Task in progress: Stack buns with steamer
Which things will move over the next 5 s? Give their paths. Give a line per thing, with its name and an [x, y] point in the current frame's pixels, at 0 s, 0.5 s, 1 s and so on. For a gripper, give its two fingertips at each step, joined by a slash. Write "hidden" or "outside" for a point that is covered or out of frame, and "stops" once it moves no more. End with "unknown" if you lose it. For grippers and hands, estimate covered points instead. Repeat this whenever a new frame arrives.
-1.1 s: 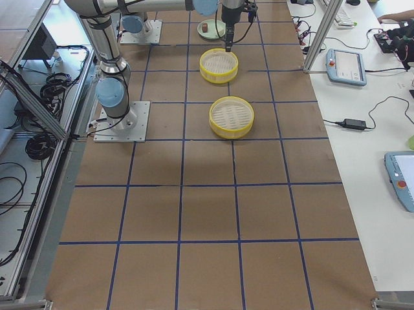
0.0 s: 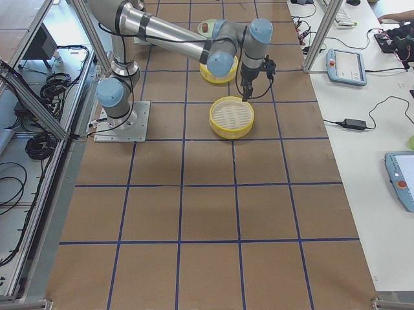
yellow steamer basket: [232, 117] [232, 117] [232, 117] [232, 112] [233, 102] [233, 94] [232, 88] [230, 82] [229, 72] [226, 66] [222, 60]
right gripper: [245, 101]/[245, 99] [243, 115]/[243, 112] [241, 128]/[241, 125] [240, 130]/[240, 127] [239, 119]/[239, 116] [239, 111]/[239, 108] [238, 104]/[238, 101] [237, 97]/[237, 95] [237, 87]/[237, 84] [233, 80]/[233, 77] [228, 73]/[228, 71]
left gripper: outside outside outside [223, 34]/[224, 31] [223, 32]/[223, 29] [224, 35]/[224, 33] [225, 41]/[226, 38] [227, 46]/[227, 44] [228, 49]/[228, 46] [223, 43]/[223, 41] [217, 36]/[217, 33]

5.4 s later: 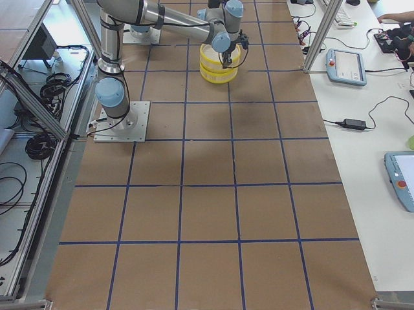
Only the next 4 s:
brown bun: hidden hidden hidden hidden hidden hidden [231, 45] [234, 54] [234, 54]
right gripper: [225, 68]/[225, 67] [225, 70]/[225, 68] [225, 72]/[225, 69] [225, 68]/[225, 65] [224, 61]/[224, 58] [223, 56]/[223, 53] stops
left gripper: [213, 31]/[213, 28] [214, 29]/[214, 27] [215, 28]/[215, 25] [218, 30]/[218, 27] [221, 33]/[221, 30] [225, 37]/[225, 34] [229, 44]/[229, 40] [226, 32]/[226, 29] [224, 28]/[224, 25]

